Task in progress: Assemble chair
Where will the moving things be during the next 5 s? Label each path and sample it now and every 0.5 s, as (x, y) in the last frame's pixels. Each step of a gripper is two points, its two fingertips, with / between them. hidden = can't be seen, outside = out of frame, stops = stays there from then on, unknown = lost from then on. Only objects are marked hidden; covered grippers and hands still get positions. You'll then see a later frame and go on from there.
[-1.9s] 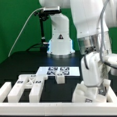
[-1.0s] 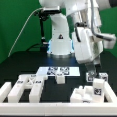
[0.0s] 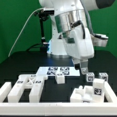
white chair leg: (60, 78) (60, 78) (60, 78) (60, 78) (60, 78) (60, 78) (60, 78) (60, 77) (61, 77) (62, 76) (65, 69)
gripper: (78, 69)/(84, 73) (72, 72)/(87, 73) (58, 75)/(76, 75) (57, 76)/(75, 75) (54, 71)/(71, 70) (54, 71)/(70, 70) (54, 74)/(70, 74) (54, 77)/(70, 77) (56, 78)/(66, 78) (58, 78)/(64, 78) (62, 66)/(70, 66)

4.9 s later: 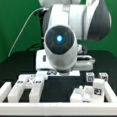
white chair leg: (65, 70) (66, 68) (66, 69) (65, 71) (75, 74) (79, 78) (76, 81) (76, 84) (76, 86) stops
gripper: (62, 69)/(69, 69) (60, 66)/(68, 66) (69, 63)/(78, 61) (62, 63)/(71, 63) (71, 65)/(81, 65) (76, 67)/(86, 67) (72, 73)/(81, 73) (72, 76)/(81, 76) (72, 78)/(81, 78) (70, 78)/(82, 79) (66, 78)/(87, 79)

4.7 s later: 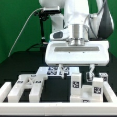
white chair seat: (86, 96) (86, 96) (86, 96) (86, 96) (86, 96) (88, 95) (89, 95) stops
white chair leg: (97, 90) (97, 90) (97, 90) (97, 90) (97, 90) (100, 89) (101, 88) (101, 88) (101, 88) (101, 88) (102, 87)
white chair leg: (76, 86) (76, 86) (76, 86) (76, 86) (76, 85) (78, 87) (79, 87) stops
gripper: (66, 78)/(86, 79) (66, 78)/(87, 79) (67, 75)/(88, 75) (65, 80)/(85, 79) (70, 81)/(81, 81) (74, 81)/(80, 83) (78, 82)/(79, 85) (75, 81)/(87, 85) (69, 82)/(90, 82) (73, 82)/(85, 82) (78, 82)/(85, 83)

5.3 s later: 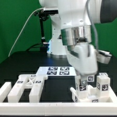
white chair seat: (90, 95) (90, 96) (90, 96) (90, 96) (90, 96) (90, 96) (90, 96) (90, 96) (90, 96) (89, 95) (88, 95)
white chair leg: (82, 88) (82, 89) (83, 89) (83, 89) (83, 89) (83, 90) (83, 90) (83, 90) (83, 90) (85, 90) (87, 91)
gripper: (81, 82)/(83, 84) (81, 81)/(87, 85) (73, 83)/(93, 84) (74, 85)/(93, 85) (80, 83)/(86, 85) (84, 84)/(84, 87) (78, 83)/(93, 87) (72, 86)/(94, 86) (78, 86)/(87, 86) (79, 84)/(85, 86) (84, 83)/(86, 86)

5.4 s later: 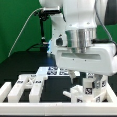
white chair seat: (87, 95) (87, 95) (87, 95) (89, 96) (93, 97) (94, 98) stops
white chair leg: (101, 84) (101, 84) (101, 85) (102, 87) (105, 90) (107, 92) (107, 92) (106, 91) stops
white chair leg: (88, 91) (87, 91) (86, 91) (82, 91) (82, 92) (83, 92) (84, 92) (83, 91) stops
gripper: (77, 83)/(94, 87) (75, 85)/(97, 85) (82, 85)/(95, 85) (75, 84)/(79, 87) (83, 84)/(81, 88) (85, 84)/(89, 90) (80, 85)/(99, 88) (72, 87)/(92, 89) (71, 85)/(92, 87) (72, 85)/(88, 87) (76, 85)/(82, 87)

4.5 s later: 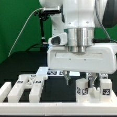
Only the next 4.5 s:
white chair seat: (94, 98) (94, 98) (94, 98) (94, 98) (94, 98) (94, 98) (94, 98) (94, 97) (92, 97) (91, 97)
white chair leg: (106, 91) (106, 91) (107, 91) (107, 92) (107, 92) (107, 92) (106, 91) (105, 90) (103, 91) (103, 91)
white chair leg: (83, 91) (83, 91) (84, 91) (84, 92) (84, 92) (84, 92) (83, 91) (83, 90) (80, 90) (80, 90)
gripper: (72, 85)/(88, 87) (76, 85)/(82, 87) (76, 84)/(75, 87) (79, 83)/(75, 89) (78, 81)/(91, 86) (76, 82)/(93, 86) (82, 83)/(88, 85) (87, 83)/(87, 86) (87, 82)/(84, 86) (86, 71)/(81, 77)

